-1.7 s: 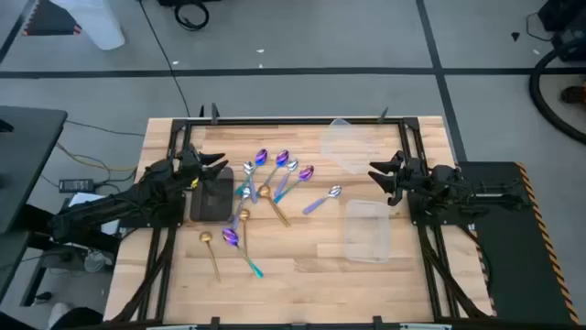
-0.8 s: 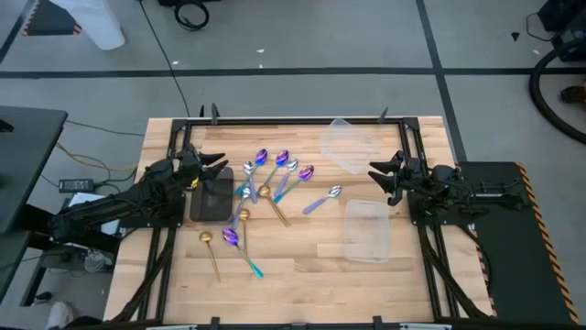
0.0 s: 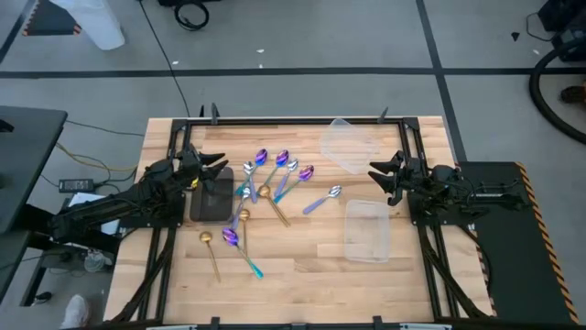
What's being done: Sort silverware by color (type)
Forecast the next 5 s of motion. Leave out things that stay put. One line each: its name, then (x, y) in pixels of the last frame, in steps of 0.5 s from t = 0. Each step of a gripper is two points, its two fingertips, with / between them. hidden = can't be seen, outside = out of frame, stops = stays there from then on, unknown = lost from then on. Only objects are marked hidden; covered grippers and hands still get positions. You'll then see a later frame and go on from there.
robot's left gripper: (225, 155)/(229, 161) (225, 155)/(229, 161) (225, 155)/(229, 161) (225, 153)/(227, 157) (223, 150)/(225, 153) (216, 141)/(218, 145) (221, 140)/(223, 145) (239, 144)/(242, 149) (242, 151)/(245, 157) stops
robot's right gripper: (368, 172)/(369, 163) (368, 172)/(369, 163) (368, 172)/(369, 163) (368, 172)/(369, 163) (368, 172)/(369, 163) (370, 168)/(372, 159) (372, 166)/(372, 159) (349, 175)/(352, 168) (326, 177)/(330, 168) (311, 180)/(315, 171) (296, 188)/(300, 179)

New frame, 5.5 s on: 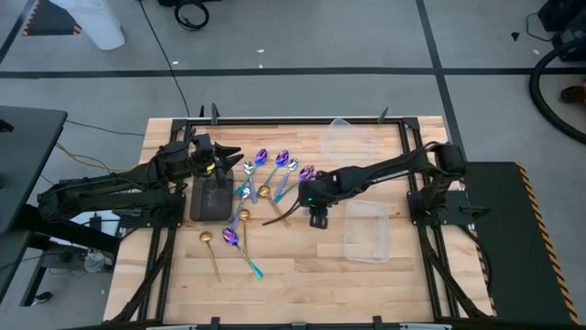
silver spoon with lavender handle: (323, 199) (323, 199) (324, 197) (325, 196) hidden hidden (350, 147) stops
robot's right gripper: (312, 210)/(313, 201) (321, 206)/(321, 196) (322, 207)/(322, 202) (319, 198)/(319, 195) (323, 164)/(323, 160) (341, 141)/(343, 139) (346, 145)/(348, 143) (348, 148)/(350, 147) (347, 149)/(351, 146) (340, 148)/(346, 144) (311, 152)/(316, 146)

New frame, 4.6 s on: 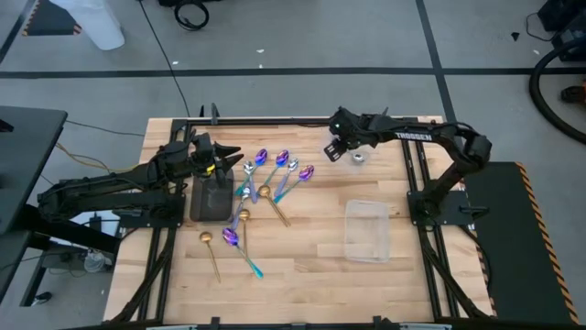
gold spoon: (274, 204) (274, 204) (274, 204) (274, 204) (274, 204) (272, 200) (268, 193) stops
robot's left gripper: (241, 148)/(244, 155) (240, 149)/(243, 156) (240, 149)/(243, 155) (240, 149)/(243, 156) (240, 149)/(243, 155) (240, 149)/(243, 155) (240, 149)/(243, 155) (240, 149)/(243, 155) (240, 149)/(243, 155) (240, 149)/(243, 156) (242, 164)/(244, 171)
robot's right gripper: (335, 146)/(341, 142) (302, 158)/(306, 151) (283, 181)/(285, 173) (296, 185)/(296, 178) (290, 189)/(289, 183) (294, 188)/(293, 185) (294, 185)/(294, 185) (292, 185)/(293, 181) (294, 187)/(294, 182) (301, 190)/(301, 189) (298, 189)/(298, 188)

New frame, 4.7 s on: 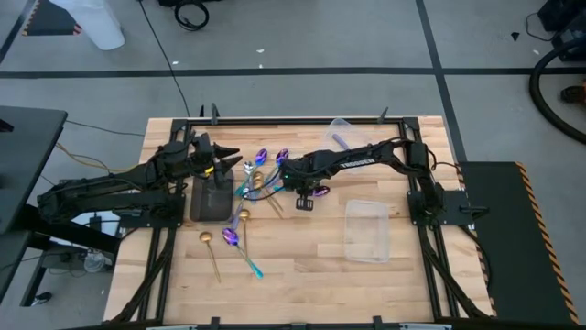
iridescent spoon with teal handle: (301, 190) (299, 186) (297, 183) (295, 186) (294, 189) (289, 191) (282, 193) (259, 196) (224, 199) (208, 202) (206, 197)
robot's left gripper: (241, 151)/(243, 158) (243, 169)/(244, 177) (249, 173)/(251, 181) (266, 179)/(266, 187) (271, 178)/(271, 185) (271, 183)/(271, 184) (267, 191)/(267, 192) (236, 200)/(237, 201) (212, 211)/(213, 212) (198, 212)/(199, 212) (196, 210)/(197, 211)
robot's right gripper: (302, 192)/(302, 192) (298, 185)/(298, 184) (294, 184)/(294, 183) (292, 188)/(292, 188) (288, 193)/(288, 193) (288, 195)/(288, 193) (289, 184)/(291, 176) (287, 157)/(290, 148) (286, 152)/(289, 143) stops

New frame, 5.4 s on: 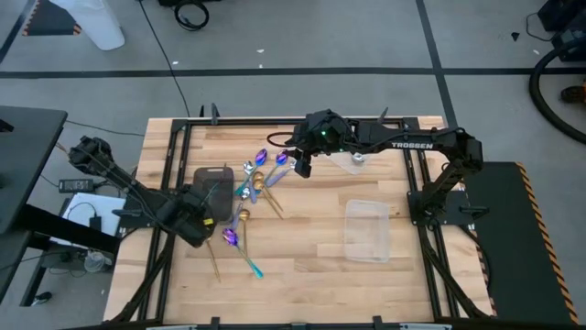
robot's left gripper: (201, 206)/(202, 207) (205, 204)/(206, 205) (204, 204)/(209, 208) (232, 200)/(238, 206) (241, 190)/(246, 196) (250, 181)/(255, 189) (252, 176)/(256, 183) (262, 179)/(266, 186) (265, 191)/(268, 198) (273, 181)/(277, 188) (287, 171)/(290, 178)
robot's right gripper: (283, 154)/(285, 145) (283, 154)/(285, 145) (283, 155)/(285, 146) (288, 160)/(290, 151) (297, 169)/(299, 160) (307, 177)/(310, 168) (317, 179)/(320, 170) (328, 170)/(331, 161) (330, 167)/(333, 158) stops

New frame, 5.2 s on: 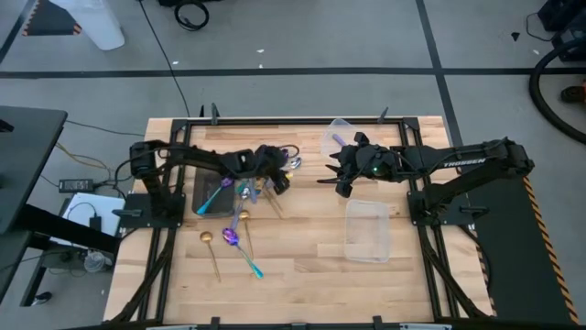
silver spoon with lavender handle: (284, 173) (284, 173) (286, 174) (287, 178) (310, 169) (328, 177) (322, 171) (326, 168) (326, 171) (328, 171) (332, 159)
robot's left gripper: (285, 167)/(288, 174) (283, 171)/(286, 177) (280, 175)/(283, 180) (283, 179)/(284, 181) (302, 165)/(302, 168) (316, 168)/(314, 170) (323, 170)/(321, 171) (328, 167)/(326, 168) (329, 166)/(325, 169) (323, 168)/(318, 174) (314, 184)/(310, 192)
robot's right gripper: (327, 166)/(330, 157) (326, 165)/(329, 156) (325, 167)/(328, 158) (327, 167)/(330, 158) (336, 165)/(340, 156) (333, 174)/(337, 166) (326, 180)/(328, 172) (326, 175)/(328, 171) (328, 175)/(328, 174) (329, 175)/(330, 173) (333, 163)/(334, 161)

